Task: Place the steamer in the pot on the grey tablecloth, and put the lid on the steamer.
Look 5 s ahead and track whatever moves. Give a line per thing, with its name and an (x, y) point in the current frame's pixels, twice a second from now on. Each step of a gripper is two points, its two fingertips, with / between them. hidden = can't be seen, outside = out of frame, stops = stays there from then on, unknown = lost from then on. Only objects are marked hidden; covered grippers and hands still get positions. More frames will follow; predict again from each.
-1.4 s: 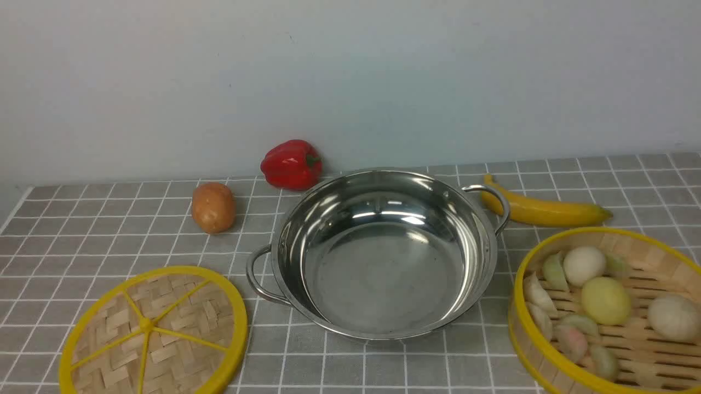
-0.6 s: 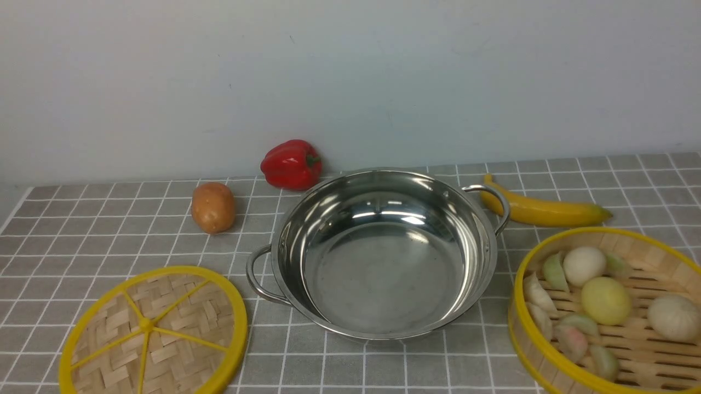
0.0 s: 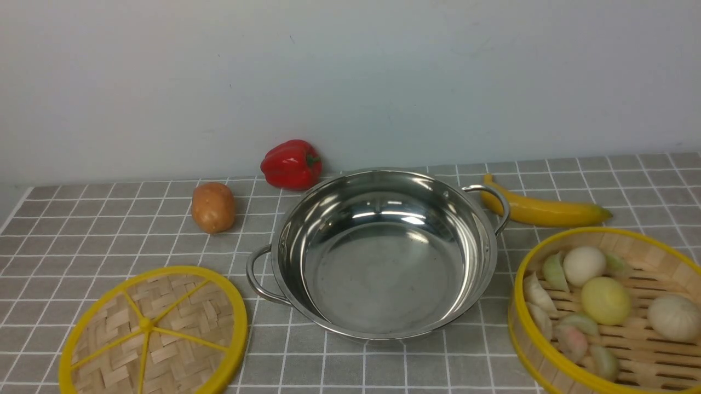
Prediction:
robot's left gripper: outside outside outside/(17, 362) outside/(1, 345) outside outside outside outside (87, 355)/(115, 353) (90, 350)/(118, 348) (90, 350)/(118, 348)

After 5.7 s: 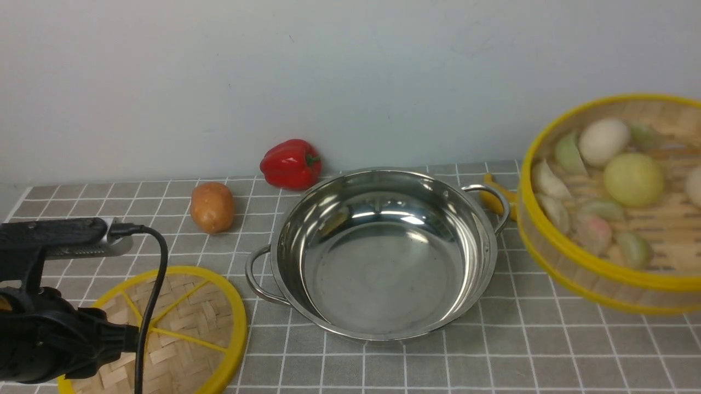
bamboo steamer with dumplings: (634, 204) (449, 163) (374, 205) (390, 245) (386, 255) stops
woven lid with yellow rim: (153, 337) (153, 337) (153, 337) (153, 337) (153, 337) (153, 337) (153, 337) (153, 337) (153, 337) (187, 299) (269, 202)
robot's left gripper: (90, 350)/(118, 349) (90, 350)/(118, 349) (90, 350)/(118, 349) (90, 350)/(118, 349) (90, 350)/(118, 348) (90, 349)/(118, 348) (114, 310)/(140, 309) (137, 298)/(160, 298) (142, 317)/(164, 318) (140, 327)/(151, 328) (210, 150)/(222, 153)
robot's right gripper: outside (523, 138)/(531, 139) (449, 190)/(456, 190) (466, 216)/(473, 216) (457, 235)/(464, 235) (449, 235)/(466, 234) (448, 205)/(482, 201) outside outside outside outside

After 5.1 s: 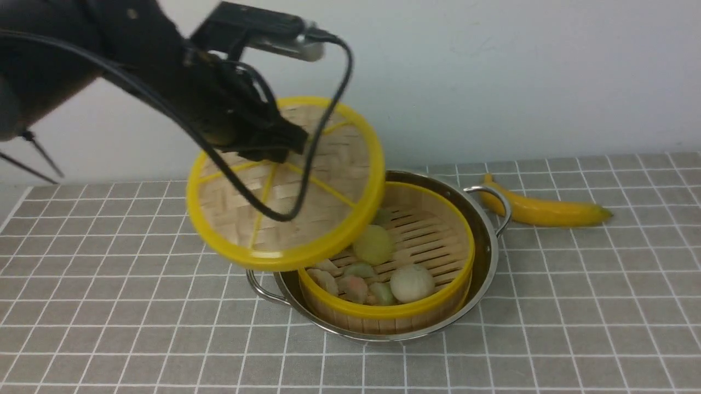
woven lid with yellow rim: (286, 183) (381, 245) (382, 246) (383, 246) (389, 249) stops
robot's left gripper: (273, 150)/(285, 153) (379, 210)/(388, 215) (386, 210)/(395, 215) (387, 212)/(396, 216) (393, 215)/(402, 219) (393, 216)/(403, 220) (391, 215)/(401, 220) (391, 211)/(401, 216) (391, 215)/(400, 219) (396, 217)/(406, 222) (396, 217)/(406, 222)

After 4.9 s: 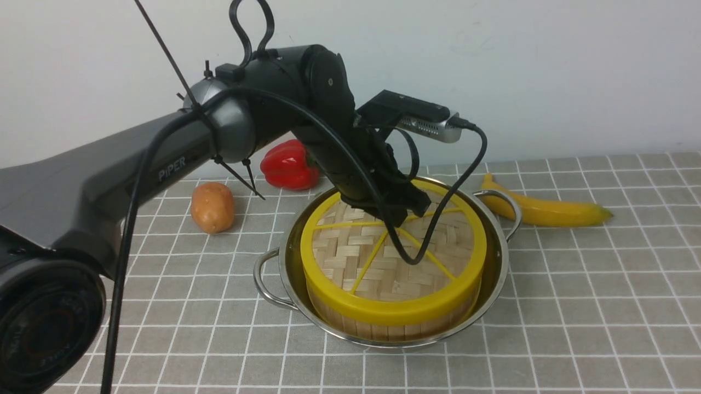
robot's left gripper: (396, 217)/(406, 222) (386, 213)/(410, 226) (301, 95)/(322, 108) (167, 116)/(167, 116) (84, 303)/(84, 303) (64, 336)/(66, 338) (46, 381)/(52, 382) outside stops

